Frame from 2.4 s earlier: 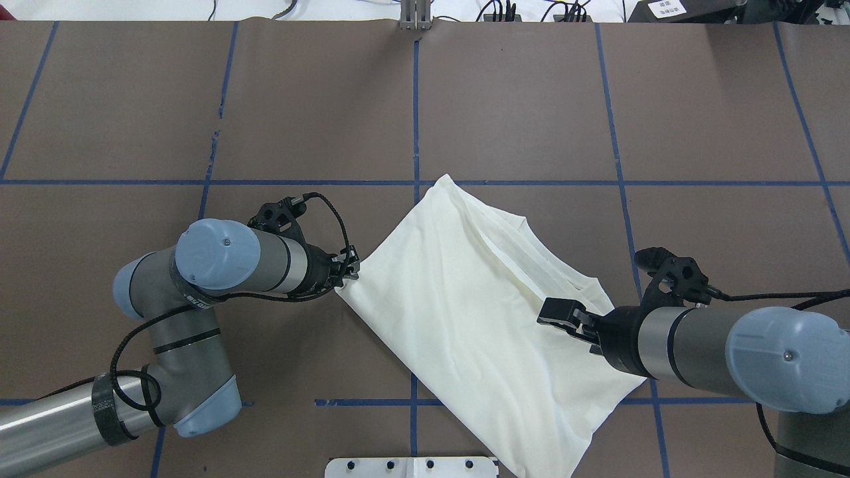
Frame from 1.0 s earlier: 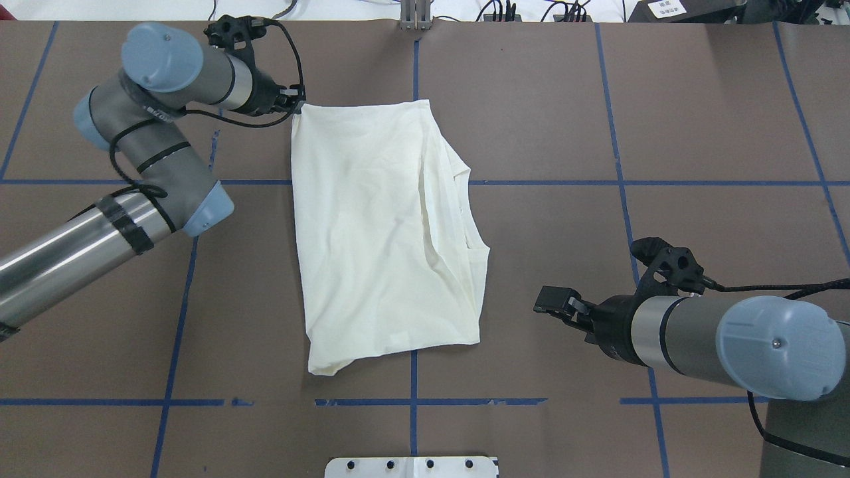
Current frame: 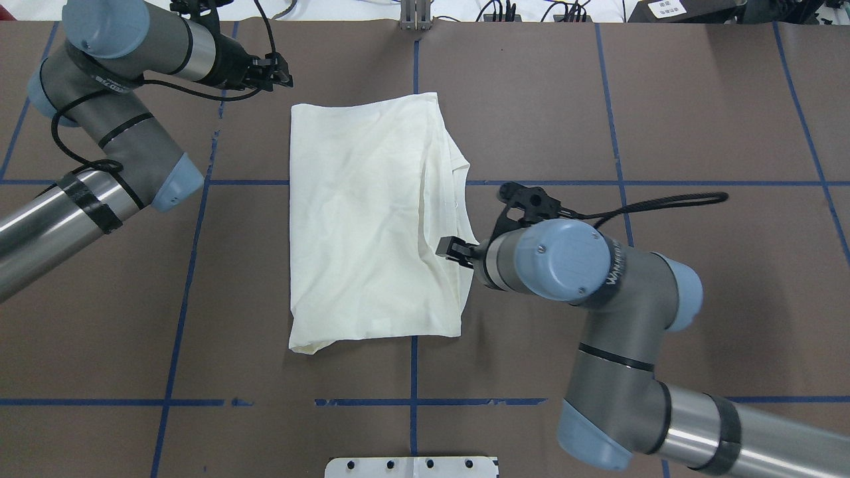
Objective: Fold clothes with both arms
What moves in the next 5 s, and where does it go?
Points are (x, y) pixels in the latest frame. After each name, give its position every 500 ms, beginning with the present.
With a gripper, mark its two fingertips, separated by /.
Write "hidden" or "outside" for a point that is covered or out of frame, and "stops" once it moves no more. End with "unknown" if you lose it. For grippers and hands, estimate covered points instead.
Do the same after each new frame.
robot's left gripper: (270, 88)/(288, 84) (268, 89)/(286, 85) (263, 91)/(282, 88) (262, 91)/(281, 88) (261, 92)/(280, 89) (258, 94)/(276, 91) (257, 95)/(276, 91) (257, 94)/(276, 91) (255, 94)/(274, 90) stops
robot's right gripper: (430, 245)/(478, 259) (423, 242)/(470, 248) (451, 236)/(498, 238) (448, 232)/(496, 242) (433, 260)/(478, 286) (430, 291)/(469, 325) (434, 298)/(470, 329) (439, 301)/(468, 327) (440, 303)/(463, 323) (444, 309)/(453, 317) (445, 313)/(446, 314)

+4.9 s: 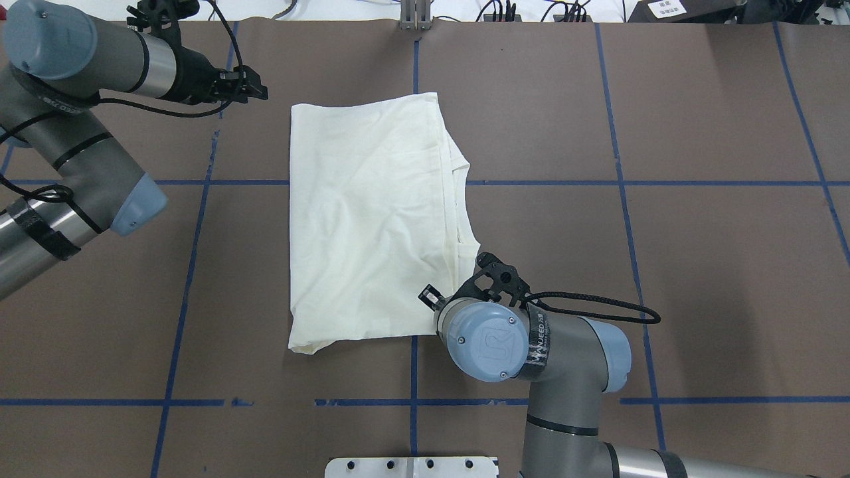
white T-shirt: (377, 223) (377, 227) (381, 234) (384, 238) (385, 239) (385, 240) (385, 245) (387, 256) (390, 256) (392, 226) (393, 215)
robot's left gripper: (249, 97)/(268, 94) (258, 103)/(277, 97) (271, 172)/(292, 161) (285, 272)/(307, 255) (301, 333)/(324, 316) (303, 348)/(324, 333) (310, 356)/(311, 355) (315, 368)/(316, 368) (313, 339)/(314, 338) (321, 214)/(321, 213) (298, 180)/(299, 180)
robot's right gripper: (446, 312)/(447, 313) (443, 318)/(444, 319) (456, 322)/(457, 323) (461, 327)/(462, 328) (462, 330)/(463, 331) (461, 330)/(462, 331) (463, 332)/(464, 333) (463, 336)/(464, 337) (485, 320)/(486, 321) (473, 206)/(474, 207) (445, 151)/(446, 151)

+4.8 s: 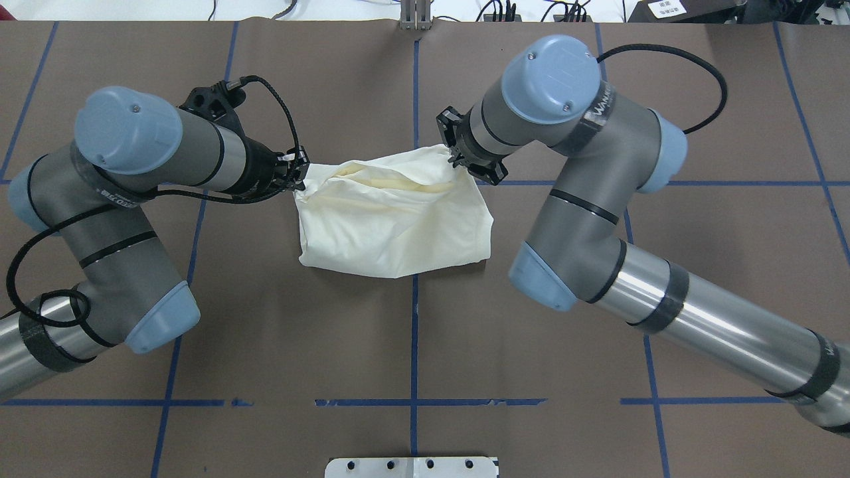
white T-shirt: (394, 216) (392, 213) (389, 208) (385, 204) stops
robot's left gripper: (303, 186)/(304, 186) (300, 178)/(301, 178) (293, 143)/(299, 140) (268, 146)/(280, 141) (293, 193)/(294, 193) (312, 215)/(313, 215) (321, 251)/(322, 251) (314, 284)/(314, 284) (315, 300)/(315, 300) (348, 251)/(348, 251) (344, 238)/(344, 238)
robot's right gripper: (456, 164)/(457, 165) (446, 149)/(447, 150) (442, 147)/(442, 148) (442, 145)/(443, 145) (442, 143)/(443, 144) (440, 143)/(441, 144) (439, 143)/(440, 143) (439, 143)/(440, 144) (440, 143)/(441, 144) (437, 97)/(451, 115) (433, 68)/(464, 108)

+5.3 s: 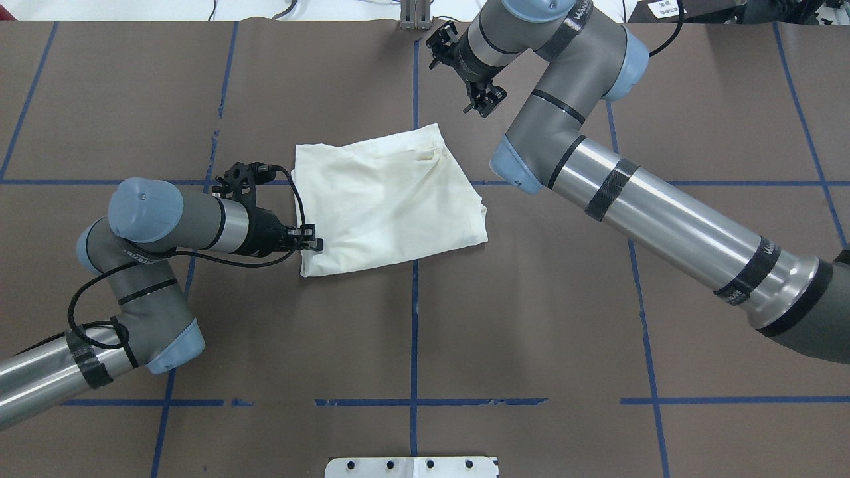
robot's left gripper: (325, 244)/(325, 244) (307, 226)/(307, 226) (288, 193)/(288, 193) (286, 190)/(286, 190) (285, 190)/(285, 190) (285, 190)/(285, 190) (298, 182)/(298, 182) (353, 155)/(353, 155) (391, 173)/(391, 173) (377, 152)/(377, 152) (343, 118)/(343, 118)
robot's right gripper: (434, 70)/(465, 109) (417, 101)/(449, 138) (400, 139)/(430, 174) (402, 151)/(416, 168) (397, 148)/(398, 149) (399, 143)/(401, 144) (404, 109)/(424, 130) (449, 85)/(480, 121) (469, 83)/(500, 118) (471, 86)/(501, 122) (475, 96)/(505, 131)

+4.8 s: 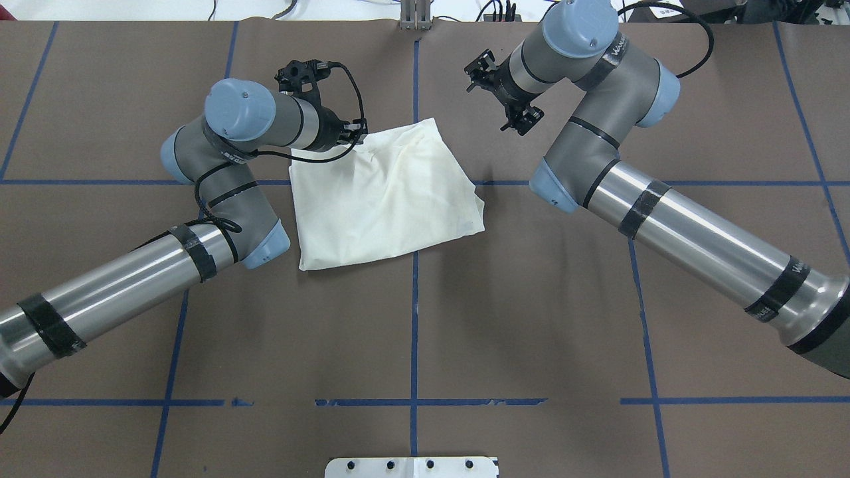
robot's left gripper: (362, 138)/(362, 138) (306, 90)/(306, 90) (157, 51)/(157, 52) outside/(7, 40) outside outside outside outside outside outside outside
robot's right gripper: (472, 92)/(503, 127) (485, 95)/(517, 128) (616, 76)/(656, 97) (758, 90)/(807, 96) (817, 136)/outside (828, 144)/outside (842, 159)/outside outside outside outside outside

